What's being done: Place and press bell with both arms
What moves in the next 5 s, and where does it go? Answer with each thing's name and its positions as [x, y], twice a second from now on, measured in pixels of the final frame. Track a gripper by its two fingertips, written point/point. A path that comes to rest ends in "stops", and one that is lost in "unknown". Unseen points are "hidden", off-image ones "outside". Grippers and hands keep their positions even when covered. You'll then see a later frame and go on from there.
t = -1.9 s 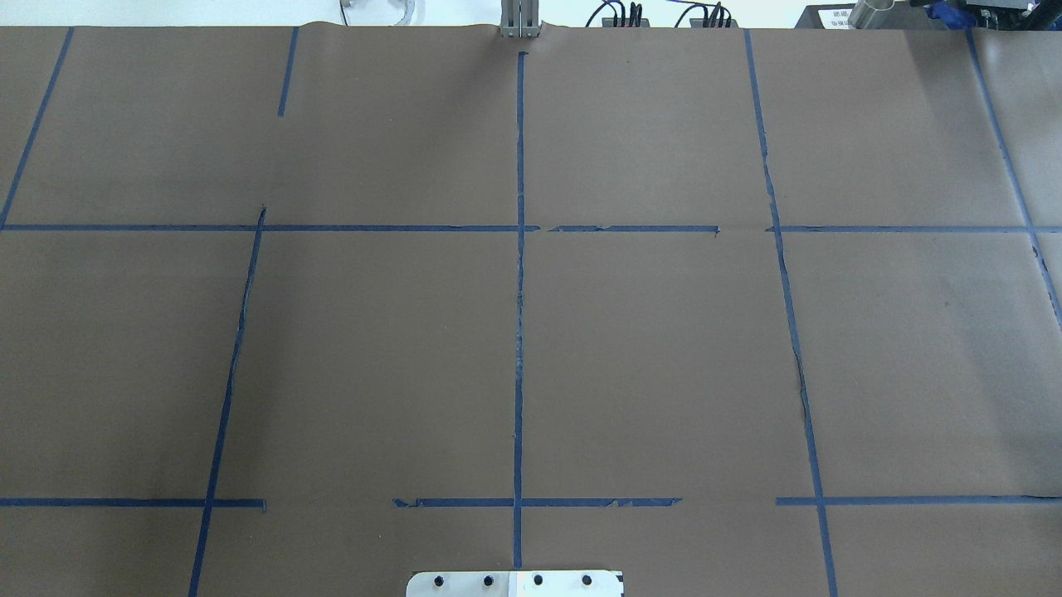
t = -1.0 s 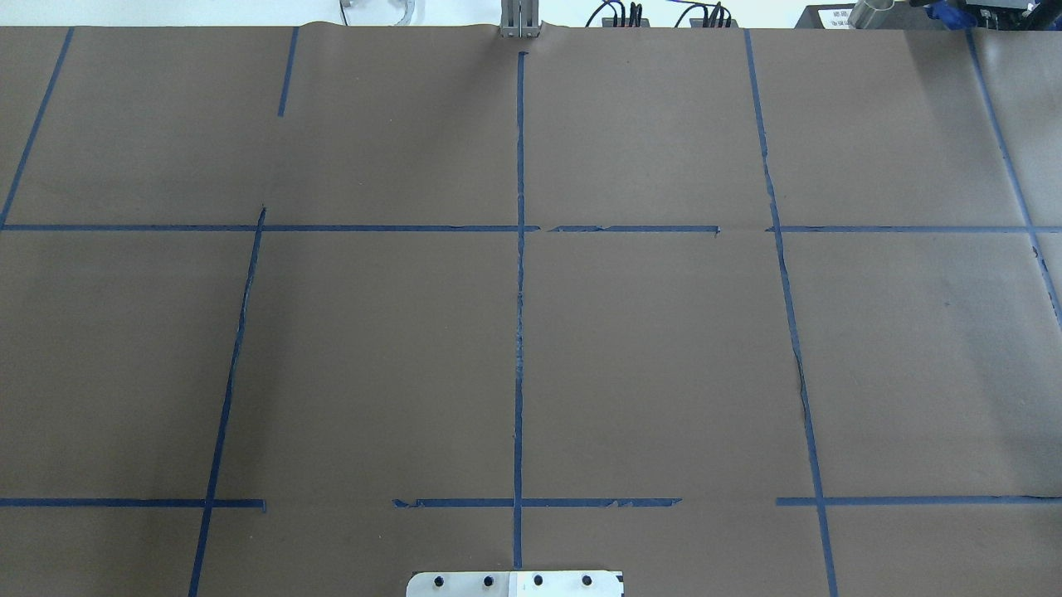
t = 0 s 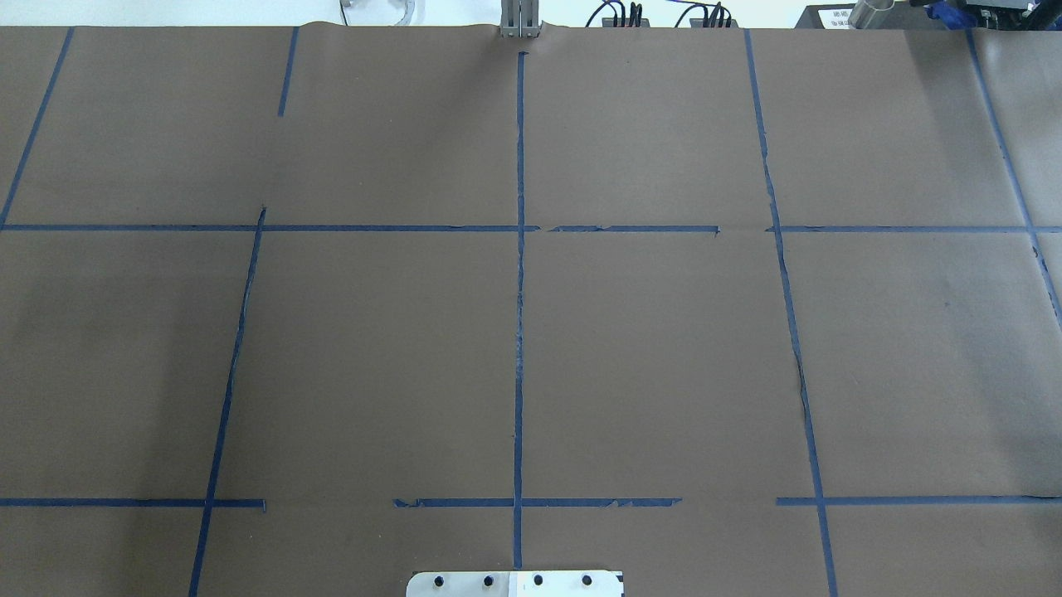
light blue bell: hidden hidden hidden hidden hidden hidden hidden hidden [62, 394] [248, 288] [369, 260]
robot's left gripper: outside outside outside outside outside outside outside outside [80, 354]/[112, 349] [247, 272]/[283, 264] [378, 242]/[417, 234]

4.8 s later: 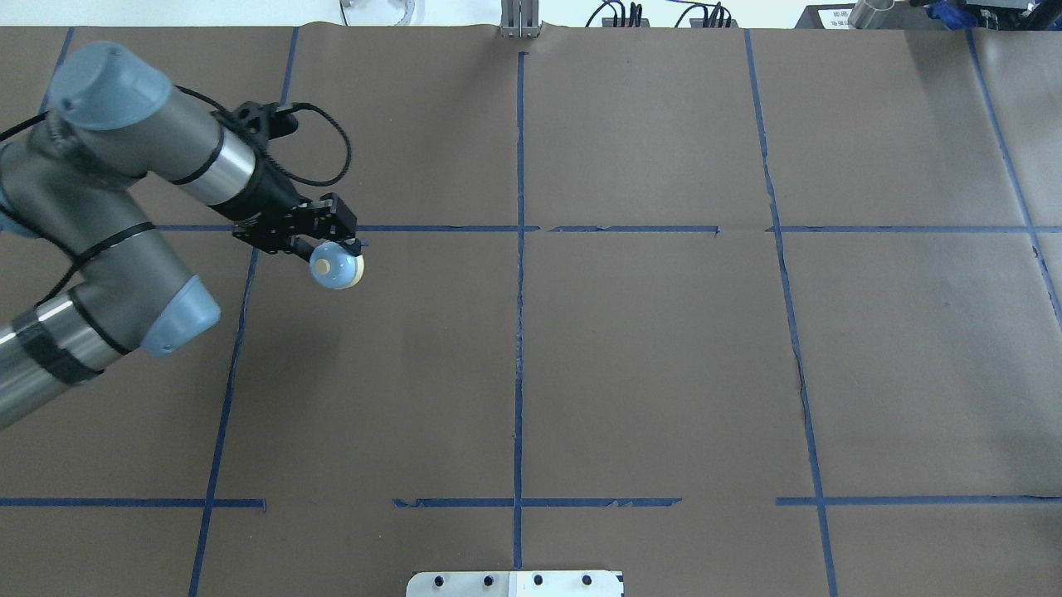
light blue bell: [337, 265] [435, 250] [512, 255] [530, 281] [529, 285] [525, 280] stops
robot's left gripper: [345, 252]/[384, 245] [445, 231]/[484, 222] [503, 258]/[544, 248] [507, 280]/[546, 271] [505, 282]/[544, 273] [492, 271]/[547, 258] [462, 230]/[522, 212] [354, 220]/[417, 203] [257, 234]/[321, 226] [178, 246]/[243, 246] [139, 251]/[206, 253]
robot's right gripper: outside outside outside outside outside outside outside [921, 200]/[988, 205] [687, 234]/[755, 242] [574, 243]/[606, 248] [538, 251]/[538, 251]

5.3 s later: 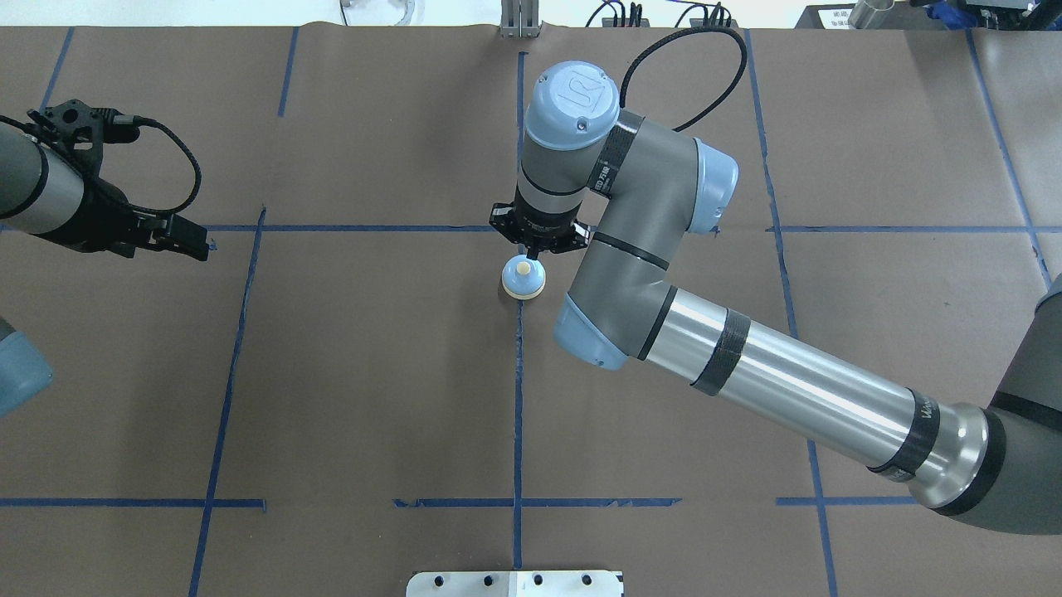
robot's left gripper: [137, 250]/[204, 253] [136, 250]/[204, 253] [129, 254]/[198, 257] [121, 260]/[190, 263] [118, 261]/[187, 265] [92, 275]/[162, 282] outside/[7, 287] outside outside outside outside
robot's right gripper: [532, 254]/[532, 254] [528, 265]/[528, 265] [522, 269]/[522, 269] [518, 272]/[518, 272] [581, 233]/[581, 233] [797, 209]/[802, 210] [1029, 220]/[1060, 219] outside outside outside outside

